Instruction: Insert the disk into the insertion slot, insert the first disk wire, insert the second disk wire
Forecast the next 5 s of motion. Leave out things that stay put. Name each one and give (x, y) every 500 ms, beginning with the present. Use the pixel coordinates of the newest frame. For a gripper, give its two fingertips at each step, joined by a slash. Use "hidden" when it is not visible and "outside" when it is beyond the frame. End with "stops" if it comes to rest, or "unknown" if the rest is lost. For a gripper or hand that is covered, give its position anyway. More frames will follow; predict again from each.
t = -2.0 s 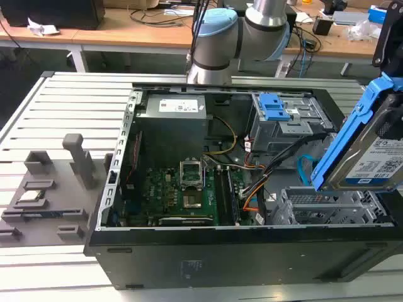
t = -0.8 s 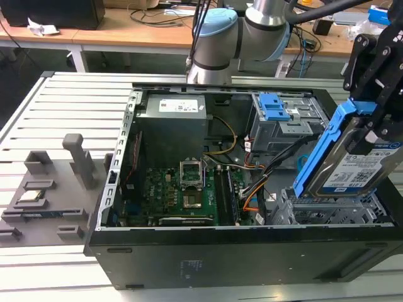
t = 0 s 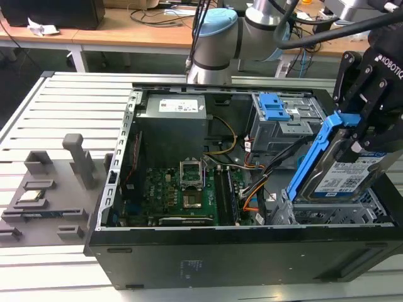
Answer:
hard disk in blue caddy: (340, 160) (337, 166) (335, 171) (332, 176) (329, 181) (323, 195) (316, 211) stops
black Robotiq gripper: (344, 157)/(342, 146) (340, 163)/(338, 152) (336, 168)/(334, 157) (332, 174)/(330, 163) (328, 180)/(326, 169) (327, 182)/(322, 168) (327, 182)/(319, 165) (324, 178)/(320, 168) (322, 175)/(321, 170) (322, 175)/(321, 170) (326, 177)/(324, 172)

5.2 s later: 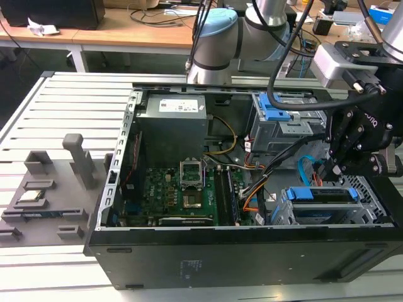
black Robotiq gripper: (327, 177)/(326, 172) (331, 170)/(329, 165) (334, 165)/(331, 160) (335, 165)/(330, 160) (336, 165)/(329, 159) (336, 166)/(327, 159) (334, 166)/(323, 160) (333, 167)/(321, 161) (332, 168)/(322, 163) (331, 167)/(326, 164) (332, 168)/(328, 166)

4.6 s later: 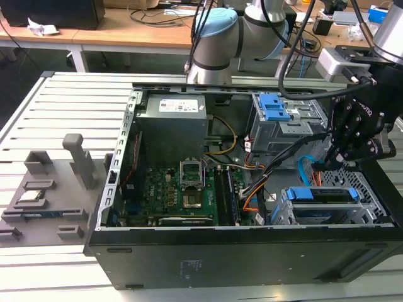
red and orange power wire: (317, 177) (318, 177) (319, 177) (322, 179) (325, 180) stops
black Robotiq gripper: (331, 167)/(327, 164) (332, 169)/(328, 166) (335, 174)/(331, 171) (337, 182)/(333, 179) (338, 188)/(334, 186) (338, 189)/(334, 187) (338, 190)/(334, 187) (338, 190)/(333, 188) (338, 191)/(333, 189) (338, 192)/(333, 189) (339, 188)/(335, 186)

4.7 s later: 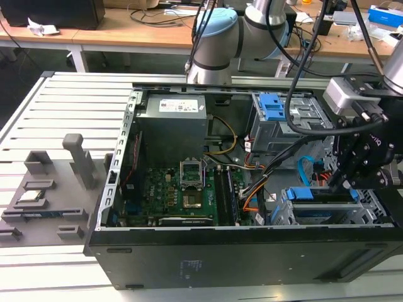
black Robotiq gripper: (338, 192)/(333, 189) (341, 186)/(336, 183) (344, 180)/(339, 177) (347, 174)/(343, 172) (350, 170)/(345, 166) (351, 171)/(344, 164) (351, 172)/(343, 162) (347, 173)/(338, 160) (335, 172)/(326, 160) (323, 171)/(315, 159) (318, 173)/(311, 162)

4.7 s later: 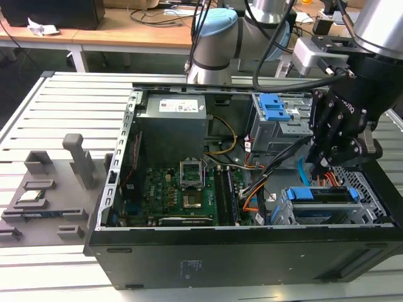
blue SATA data cable: (307, 168) (308, 169) (309, 169) (309, 170) (310, 171) (312, 172) stops
black Robotiq gripper: (318, 171)/(310, 159) (318, 173)/(312, 163) (319, 176)/(313, 167) (319, 178)/(314, 172) (320, 180)/(316, 176) (321, 184)/(318, 180) (324, 187)/(320, 184) (324, 189)/(320, 186) (323, 190)/(320, 187) stops

